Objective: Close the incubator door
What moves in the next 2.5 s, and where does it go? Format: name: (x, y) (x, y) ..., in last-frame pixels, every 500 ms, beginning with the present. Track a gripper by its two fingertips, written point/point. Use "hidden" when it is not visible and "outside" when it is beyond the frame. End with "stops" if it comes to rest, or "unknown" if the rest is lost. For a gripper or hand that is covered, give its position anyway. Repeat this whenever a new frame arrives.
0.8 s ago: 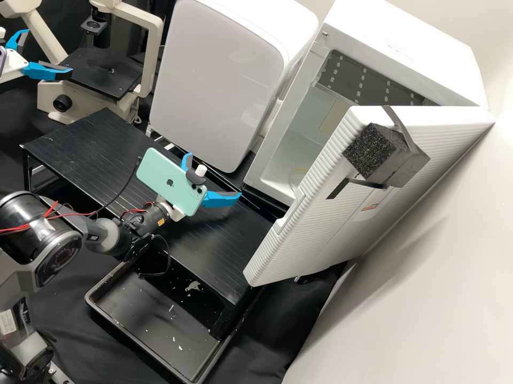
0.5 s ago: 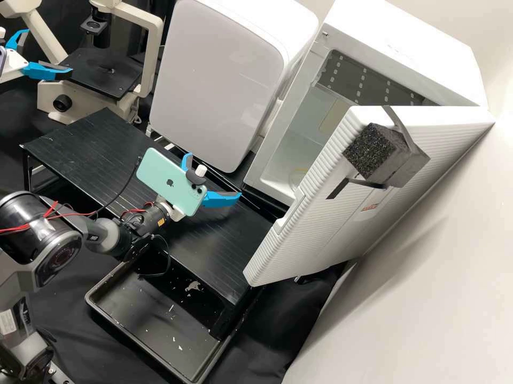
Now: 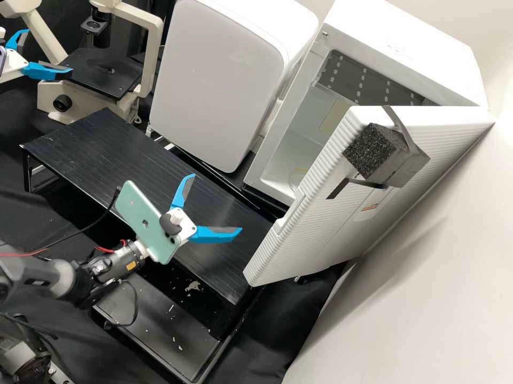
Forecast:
white ribbed incubator door: (360, 190) (360, 190) (358, 184) (356, 178) (354, 170) (351, 154)
robot's right gripper: (241, 232)/(193, 176) (256, 297)/(223, 219) (276, 301)/(245, 223) (272, 278)/(236, 205) (253, 230)/(201, 166) (240, 221)/(186, 162)

